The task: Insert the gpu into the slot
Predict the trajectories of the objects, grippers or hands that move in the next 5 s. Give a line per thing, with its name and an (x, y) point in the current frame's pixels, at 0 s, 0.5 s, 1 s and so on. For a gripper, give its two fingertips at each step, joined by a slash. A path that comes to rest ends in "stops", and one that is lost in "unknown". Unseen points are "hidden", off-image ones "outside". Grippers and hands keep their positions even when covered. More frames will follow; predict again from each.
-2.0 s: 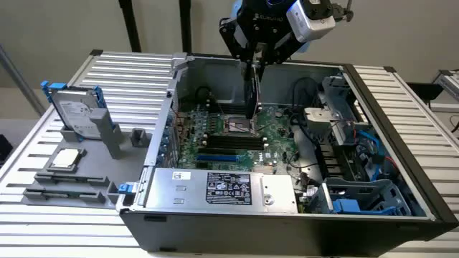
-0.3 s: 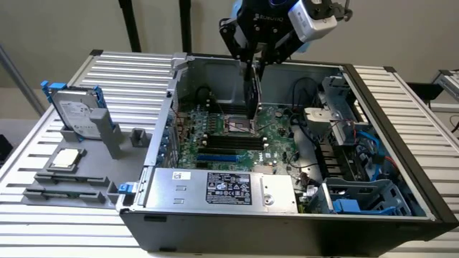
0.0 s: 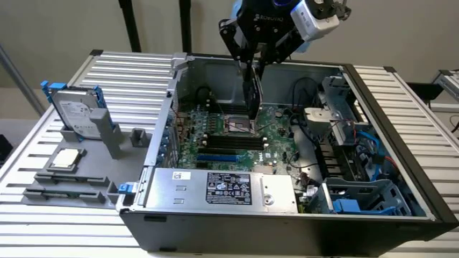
gripper: (255, 77)/(246, 77) (254, 78)/(246, 78) (254, 78)/(245, 79) (253, 78)/(245, 80) (253, 79)/(246, 81) (253, 80)/(246, 82) (253, 80)/(246, 83) (253, 81)/(247, 84) (253, 82)/(247, 85) stops

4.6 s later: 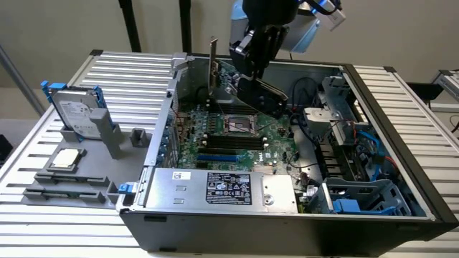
graphics card: (249, 90) (248, 91) (247, 92) (246, 94) (245, 96) (245, 99) (244, 101) (242, 105) (240, 110) (235, 115) (231, 120)
gripper: (252, 83)/(248, 87) (252, 84)/(248, 88) (251, 85)/(248, 90) (250, 87)/(248, 92) (249, 89)/(248, 94) (249, 91)/(248, 96) (248, 94)/(247, 99) (246, 97)/(247, 103) (244, 103)/(244, 109) (241, 108)/(241, 114) (236, 113)/(236, 119)

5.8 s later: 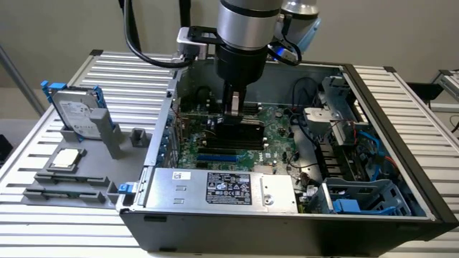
graphics card: (223, 128) (222, 130) (220, 132) (219, 134) (217, 136) (216, 137) (216, 138) (215, 139) stops
gripper: (227, 120)/(227, 127) (225, 124)/(225, 130) (224, 127)/(224, 133) (223, 129)/(223, 135) (223, 129)/(223, 135) (222, 130)/(222, 136) (222, 131)/(222, 137) (222, 132)/(221, 138) stops

